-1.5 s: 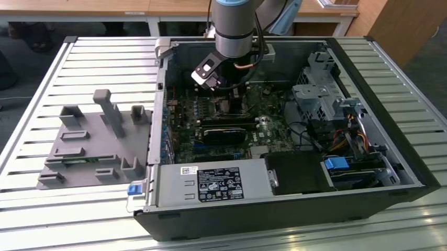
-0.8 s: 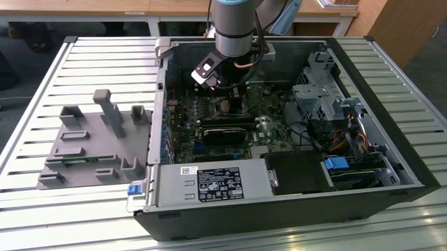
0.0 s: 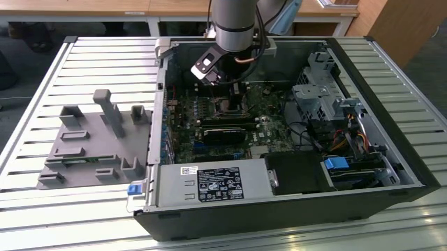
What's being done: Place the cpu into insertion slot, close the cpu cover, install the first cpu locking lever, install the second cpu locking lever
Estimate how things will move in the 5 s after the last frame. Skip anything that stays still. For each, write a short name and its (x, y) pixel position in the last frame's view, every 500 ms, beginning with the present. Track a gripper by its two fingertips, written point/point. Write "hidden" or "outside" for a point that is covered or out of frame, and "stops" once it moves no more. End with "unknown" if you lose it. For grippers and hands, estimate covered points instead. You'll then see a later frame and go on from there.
gripper: (233, 111)/(231, 99) (233, 108)/(232, 102) (232, 105)/(232, 104) (232, 104)/(232, 104) (232, 104)/(232, 103) (232, 103)/(232, 103) (233, 103)/(232, 103) (233, 101)/(233, 101) (233, 100)/(233, 100) (233, 97)/(233, 97) (233, 94)/(233, 94)

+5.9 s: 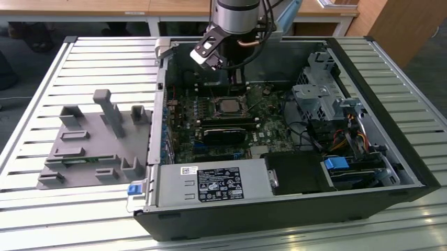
gripper: (234, 97)/(234, 96) (234, 94)/(234, 94) (236, 93)/(236, 93) (241, 93)/(241, 93) (242, 92)/(242, 92) (244, 92)/(244, 91) (248, 91)/(248, 91) (252, 91)/(251, 91) (254, 91)/(254, 91) (256, 91)/(256, 91) (258, 91)/(258, 91)

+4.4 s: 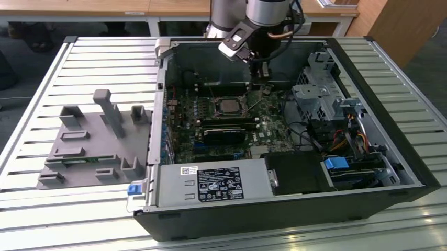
gripper: (255, 91)/(255, 91) (257, 91)/(257, 91) (259, 91)/(259, 90) (260, 90)/(260, 90) (262, 89)/(262, 89) (263, 89)/(263, 89) (265, 89)/(265, 89) stops

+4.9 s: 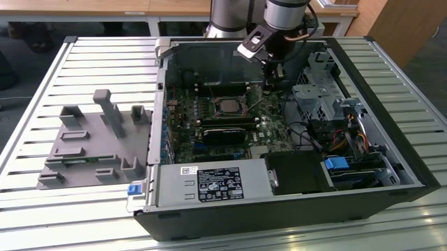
metal CPU socket cover: (254, 98) (254, 98) (254, 98) (253, 97) (251, 97) (250, 96) (248, 96) (247, 96) (246, 96) (244, 96) (242, 96)
gripper: (267, 91)/(267, 91) (267, 92)/(267, 92) (267, 93)/(267, 93) (265, 93)/(265, 93) (263, 93)/(263, 93) (261, 94)/(261, 94) (259, 95)/(259, 94) (256, 95)/(256, 95) (254, 95)/(254, 95) stops

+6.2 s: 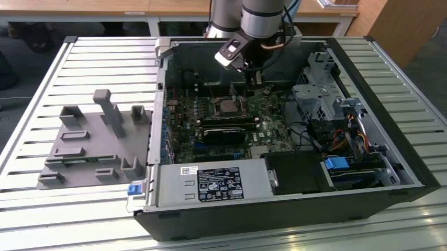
metal CPU socket cover: (236, 98) (229, 105) stops
gripper: (249, 97)/(249, 97) (248, 98)/(248, 98) (244, 99)/(244, 99) (241, 100)/(241, 100) (239, 102)/(239, 102) (235, 103)/(235, 103) (234, 104)/(234, 104) (231, 105)/(231, 104) (228, 105)/(228, 105) (225, 106)/(225, 105) (223, 107)/(223, 107)

